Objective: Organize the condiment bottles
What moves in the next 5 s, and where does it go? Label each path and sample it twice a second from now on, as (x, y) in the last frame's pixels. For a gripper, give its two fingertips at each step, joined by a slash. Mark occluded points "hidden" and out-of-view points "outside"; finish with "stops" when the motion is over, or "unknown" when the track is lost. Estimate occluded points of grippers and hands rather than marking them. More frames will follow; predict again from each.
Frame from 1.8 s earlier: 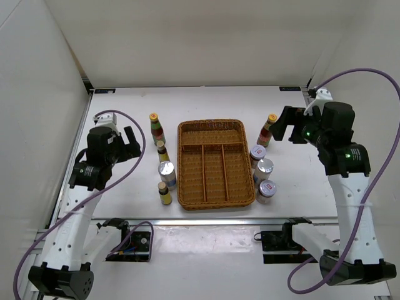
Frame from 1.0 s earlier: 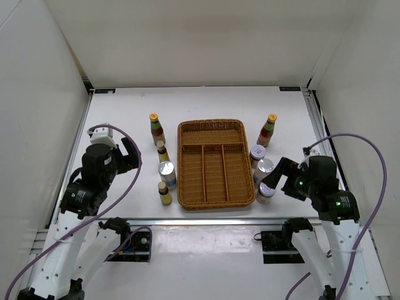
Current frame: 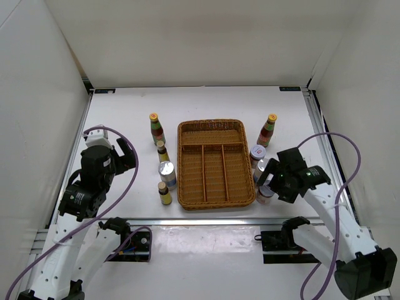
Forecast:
white-lidded jar: (266, 193) (267, 195) (265, 187) (248, 185) (243, 186) stops
robot's right gripper: (259, 184)/(278, 196) (262, 185)/(276, 194) (263, 184)/(278, 192) (242, 177)/(258, 182) (237, 183)/(252, 188) (234, 182)/(252, 187) (230, 162)/(254, 168) (258, 137)/(283, 142) (252, 146)/(273, 150) (249, 146)/(266, 150) (250, 143)/(267, 147)

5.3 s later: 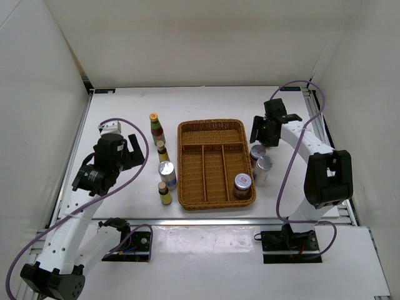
white-lidded jar: (257, 156) (257, 156) (258, 157) (258, 157) (258, 157) (258, 157) (259, 156) (256, 148) (240, 153) (237, 168) (237, 168)
robot's right gripper: (251, 143)/(265, 146) (252, 146)/(269, 150) (254, 150)/(274, 154) (251, 155)/(270, 158) (251, 155)/(268, 158) (252, 156)/(270, 159) (255, 158)/(270, 159) (255, 140)/(271, 140) (232, 154)/(247, 151) (229, 167)/(247, 164) (246, 143)/(271, 142)

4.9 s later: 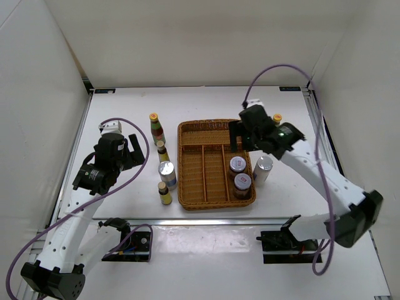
silver-lidded shaker: (262, 171) (262, 171) (262, 169) (262, 152) (234, 150) (216, 154) (215, 157) stops
silver-lidded shaker with blue label: (168, 175) (168, 175) (168, 175) (168, 175) (168, 175) (168, 175) (168, 175) (168, 175) (167, 174) (174, 160) (198, 163)
robot's left gripper: (119, 160)/(141, 154) (119, 160)/(141, 154) (120, 161)/(142, 155) (120, 160)/(142, 155) (120, 161)/(142, 155) (121, 161)/(143, 155) (147, 158)/(166, 160) (160, 163)/(179, 167) (161, 164)/(175, 167) (160, 139)/(175, 142) (191, 149)/(205, 154)
robot's right gripper: (234, 145)/(258, 142) (259, 173)/(283, 173) (256, 167)/(276, 168) (263, 159)/(279, 160) (227, 147)/(243, 144) (210, 154)/(224, 151) (207, 152)/(228, 147) (226, 135)/(251, 132) (239, 144)/(264, 141) (256, 147)/(283, 145) (266, 150)/(294, 148)

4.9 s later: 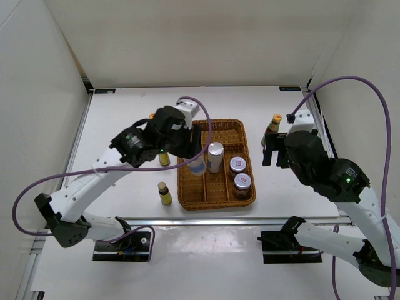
silver-lidded shaker with blue label: (196, 161) (213, 174) (215, 179) stops
small yellow-label bottle: (164, 193) (164, 193) (164, 193) (164, 193) (164, 193) (164, 193) (165, 193) (174, 174) (184, 157) (190, 150) (191, 150)
robot's left gripper: (187, 146)/(201, 151) (210, 163)/(224, 170) (212, 168)/(226, 174) (189, 151)/(212, 160) (154, 172)/(177, 176) (153, 186)/(175, 188) (155, 186)/(167, 186) (157, 181)/(165, 181) (181, 150)/(189, 151) (185, 144)/(192, 144) (177, 137)/(199, 139)
robot's right gripper: (265, 149)/(293, 148) (272, 154)/(301, 153) (276, 161)/(304, 160) (270, 173)/(296, 172) (268, 178)/(294, 177) (266, 177)/(292, 177) stops

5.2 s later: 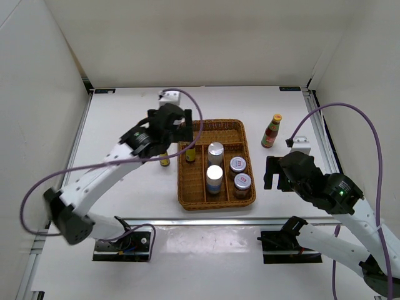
small yellow-label bottle: (163, 154) (163, 154) (163, 154) (163, 154) (163, 152) (163, 142) (189, 164) (193, 174) stops
robot's left gripper: (165, 129)/(188, 130) (148, 147)/(171, 146) (150, 148)/(171, 146) (152, 149)/(170, 147) (157, 147)/(165, 146) (153, 140)/(161, 139) (183, 160)/(191, 161) (189, 166)/(197, 167) (182, 158)/(204, 162) (128, 139)/(153, 136) (122, 149)/(145, 147)
robot's right gripper: (265, 177)/(291, 177) (265, 177)/(290, 177) (265, 177)/(290, 177) (264, 177)/(289, 177) (263, 177)/(289, 177) (263, 177)/(288, 177) (262, 177)/(288, 176) (262, 177)/(288, 176) (264, 173)/(290, 172) (267, 134)/(292, 138) (269, 120)/(289, 126)

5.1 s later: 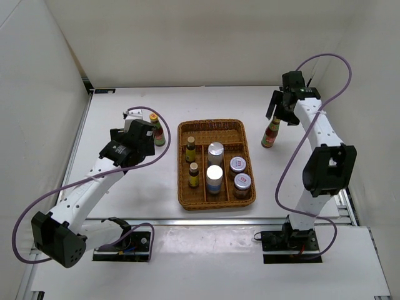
yellow-capped red sauce bottle: (271, 131) (266, 124) (247, 116) (231, 127) stops
yellow-capped red sauce bottle: (157, 130) (157, 130) (157, 130) (157, 130) (157, 130) (157, 130) (162, 125) (180, 116) (194, 125) stops
robot's left gripper: (121, 149)/(144, 147) (120, 148)/(144, 145) (119, 148)/(142, 145) (119, 148)/(142, 145) (131, 123)/(152, 120) (143, 126)/(162, 123) (150, 120)/(158, 119) (177, 104)/(186, 104) (189, 116)/(198, 116) (183, 111)/(203, 112) (123, 117)/(150, 117)
robot's right gripper: (270, 119)/(288, 124) (270, 115)/(277, 117) (236, 101)/(244, 101) (228, 118)/(236, 117) (239, 109)/(263, 108) (256, 115)/(283, 115) (261, 118)/(288, 118) (268, 123)/(296, 122) (274, 130)/(303, 129) (273, 140)/(301, 140) (266, 155)/(291, 156)

